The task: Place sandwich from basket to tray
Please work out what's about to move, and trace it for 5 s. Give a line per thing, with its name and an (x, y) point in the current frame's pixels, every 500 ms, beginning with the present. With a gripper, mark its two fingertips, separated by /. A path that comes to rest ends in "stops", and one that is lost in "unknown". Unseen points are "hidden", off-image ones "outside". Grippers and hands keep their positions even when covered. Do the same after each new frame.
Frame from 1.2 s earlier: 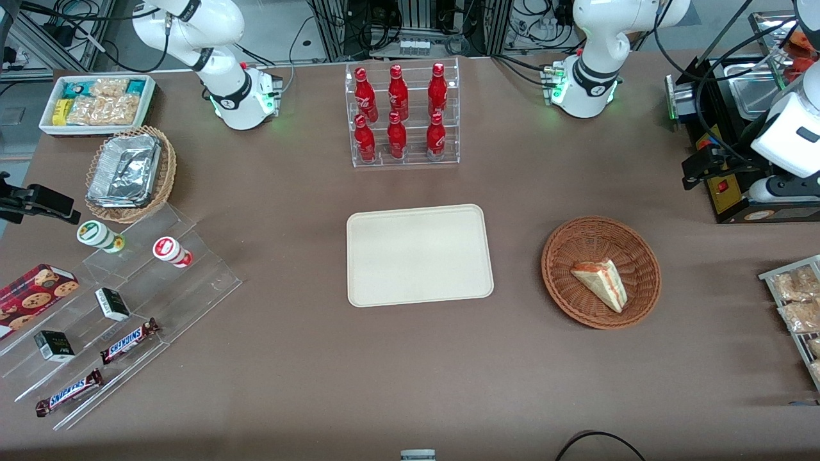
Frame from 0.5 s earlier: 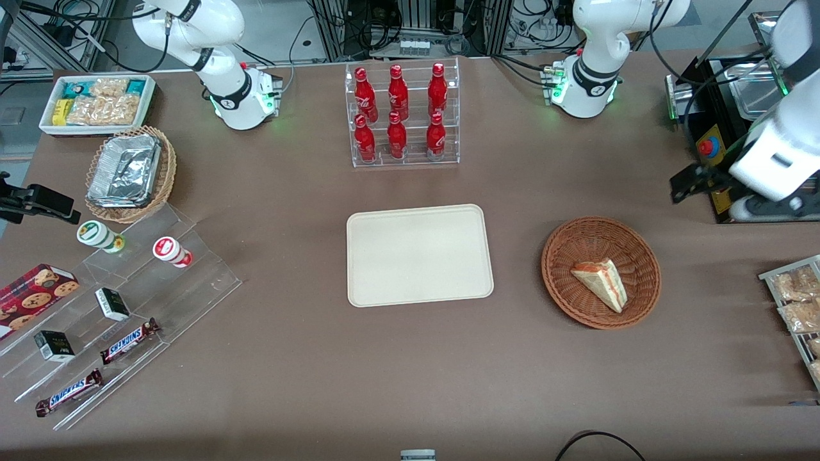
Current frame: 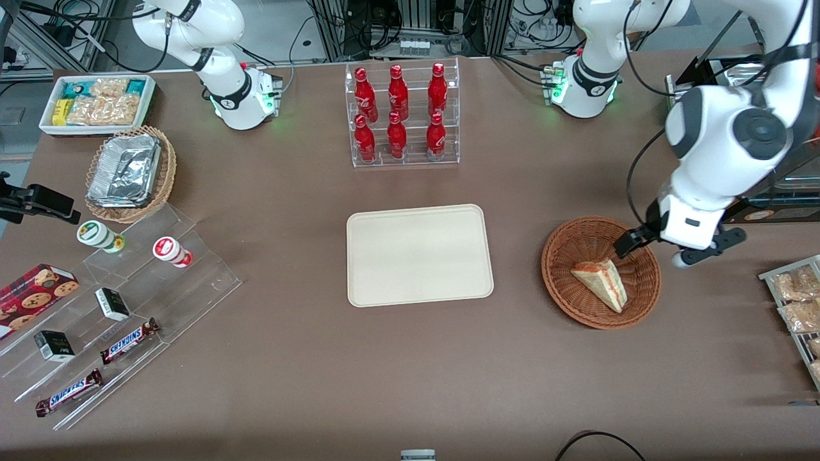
triangular sandwich: (602, 282) (602, 282) (602, 282) (606, 284) (566, 282) (491, 274) (426, 267) (413, 264) stops
gripper: (620, 256)/(654, 239) (602, 264)/(629, 244) (592, 279)/(616, 258) (599, 285)/(610, 274) (607, 274)/(612, 270) (491, 253)/(497, 251) (418, 251)/(424, 251) (409, 254)/(415, 253) (399, 249)/(424, 248) (417, 233)/(457, 224) (529, 231)/(576, 217)

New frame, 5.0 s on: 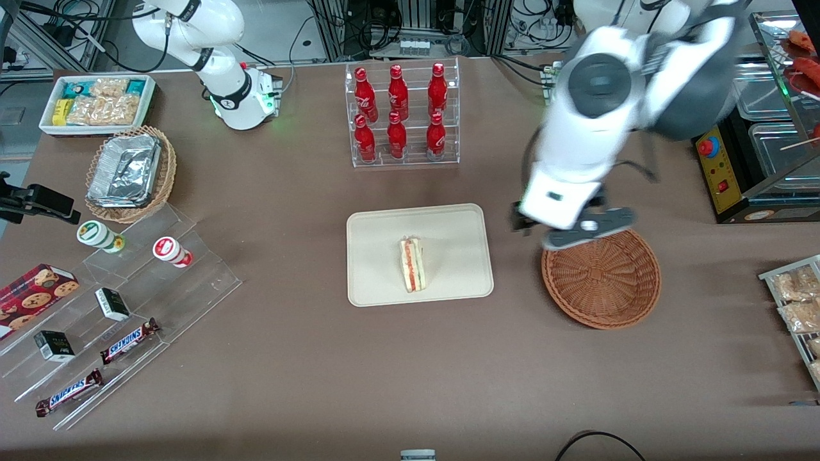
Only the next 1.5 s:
gripper: (527, 232)/(573, 217) (627, 217)/(677, 206) (672, 196)/(724, 189) (681, 195)/(733, 191)

